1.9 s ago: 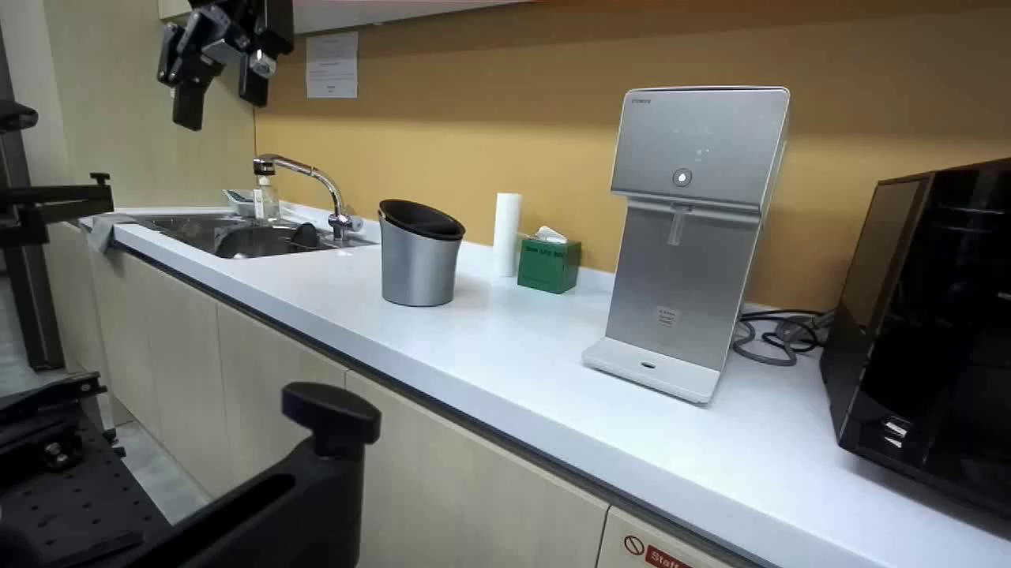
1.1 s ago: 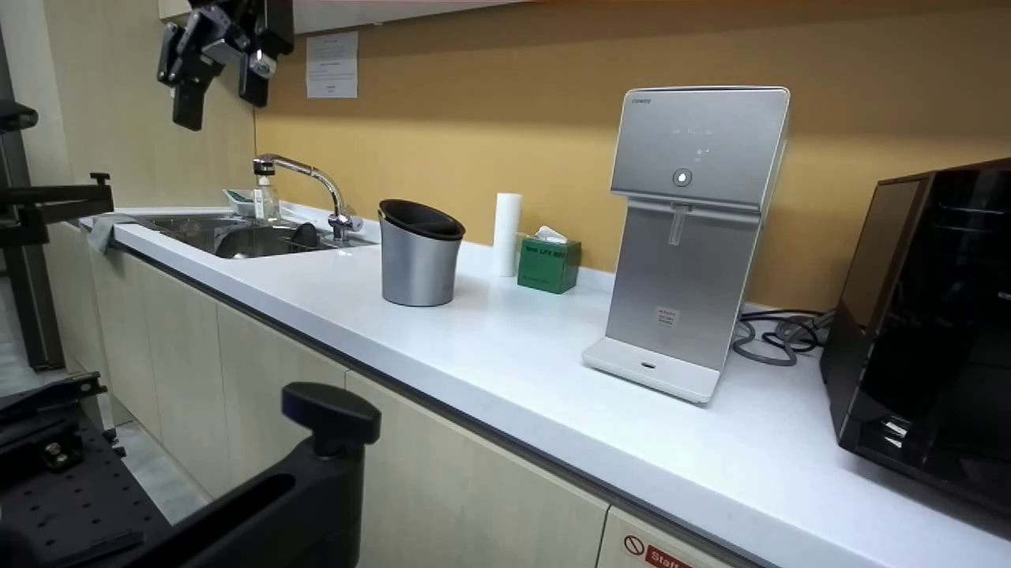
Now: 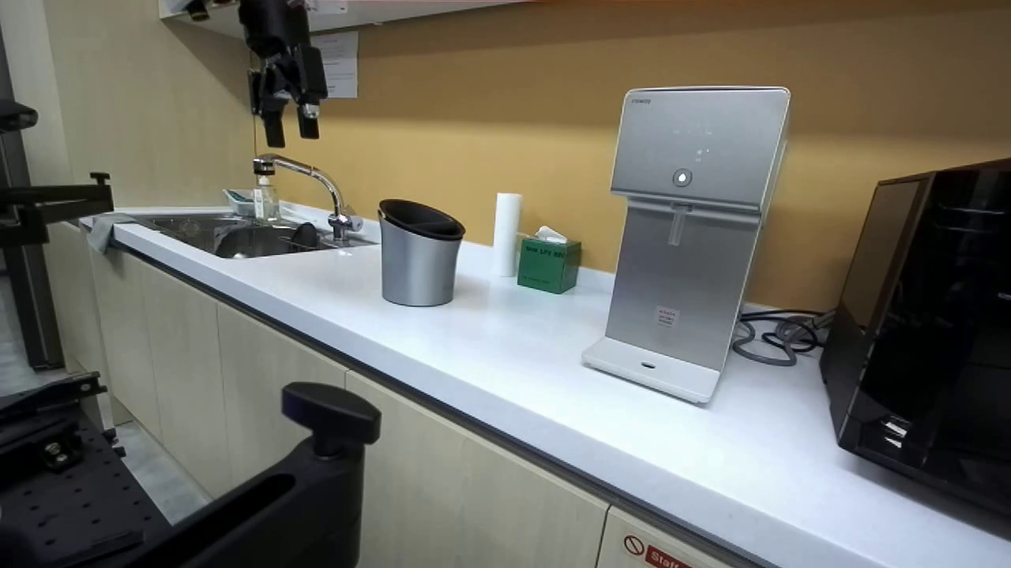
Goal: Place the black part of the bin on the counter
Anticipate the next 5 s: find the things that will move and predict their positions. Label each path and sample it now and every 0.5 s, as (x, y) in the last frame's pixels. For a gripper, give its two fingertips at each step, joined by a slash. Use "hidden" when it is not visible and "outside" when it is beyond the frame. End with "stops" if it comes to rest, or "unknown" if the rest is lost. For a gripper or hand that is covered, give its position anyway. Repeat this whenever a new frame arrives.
gripper: (310, 139)/(277, 147) (319, 145)/(291, 150) (354, 153)/(337, 148) (389, 162)/(370, 156) (401, 170)/(379, 166) (410, 174)/(378, 172) (414, 190)/(383, 187) (415, 204)/(388, 199) (426, 203)/(402, 197) (437, 213)/(414, 207) (440, 227)/(417, 219)

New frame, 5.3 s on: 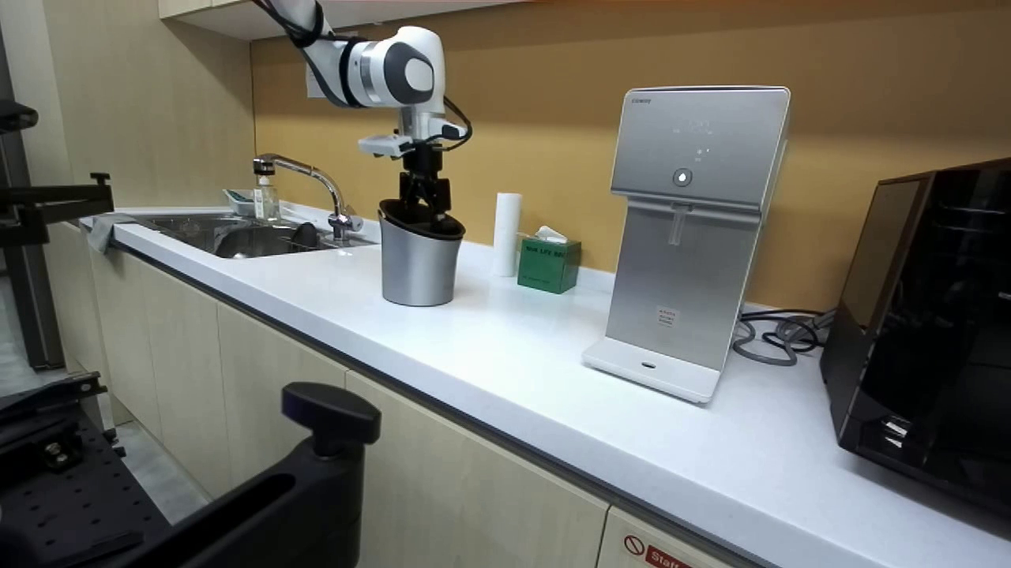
black inner bin bucket: (420, 248) (420, 248) (419, 237) (418, 225) (424, 206) (438, 181) (452, 156) (454, 190) (457, 230) (455, 260) (445, 276)
gripper: (438, 232)/(415, 224) (436, 237)/(418, 233) (435, 239)/(424, 237) (433, 227)/(421, 225) (430, 185)/(418, 184) (435, 147)/(423, 147) (465, 137)/(453, 138) (467, 174)/(455, 174) (469, 218)/(458, 215) (468, 251)/(458, 247) (456, 268)/(446, 264)

